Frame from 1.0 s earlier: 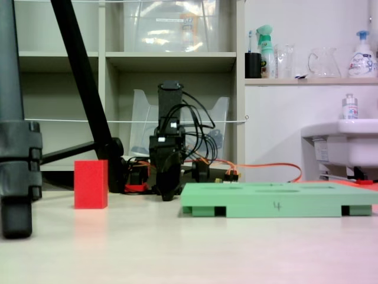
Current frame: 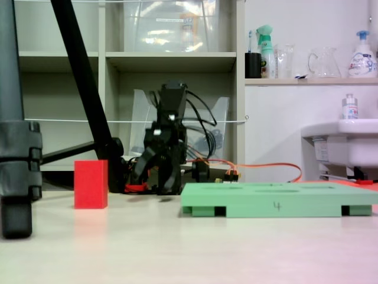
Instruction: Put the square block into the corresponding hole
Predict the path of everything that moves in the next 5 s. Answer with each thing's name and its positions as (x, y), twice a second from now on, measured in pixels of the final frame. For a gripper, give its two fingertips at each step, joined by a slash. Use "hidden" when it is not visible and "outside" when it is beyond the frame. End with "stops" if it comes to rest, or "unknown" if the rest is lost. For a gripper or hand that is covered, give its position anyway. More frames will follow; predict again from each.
red square block: (91, 184) (91, 184) (91, 184) (91, 184) (91, 184) (92, 184) (99, 182) (126, 164) (219, 127) (282, 139) (308, 154)
black robot gripper: (135, 182)/(165, 191) (137, 145)/(168, 148) (131, 134)/(163, 138) (98, 142)/(145, 154) (76, 151)/(125, 167) (70, 168)/(116, 185) (77, 178)/(118, 185) (107, 162)/(145, 164) (200, 129)/(236, 127) (263, 144)/(299, 137) (289, 161)/(325, 152)

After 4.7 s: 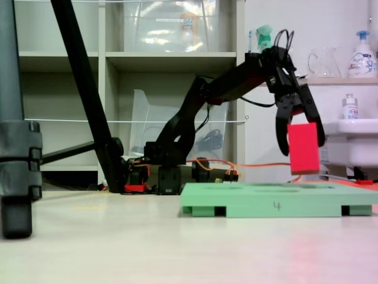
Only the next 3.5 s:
red square block: (304, 149) (310, 158) (317, 168) (319, 179) (319, 183) stops
black robot gripper: (286, 155)/(321, 146) (292, 165)/(328, 156) (297, 175)/(333, 167) (291, 167)/(334, 159) (254, 124)/(285, 119) (200, 127)/(204, 126) (171, 195)/(175, 195) (171, 199)/(175, 199)

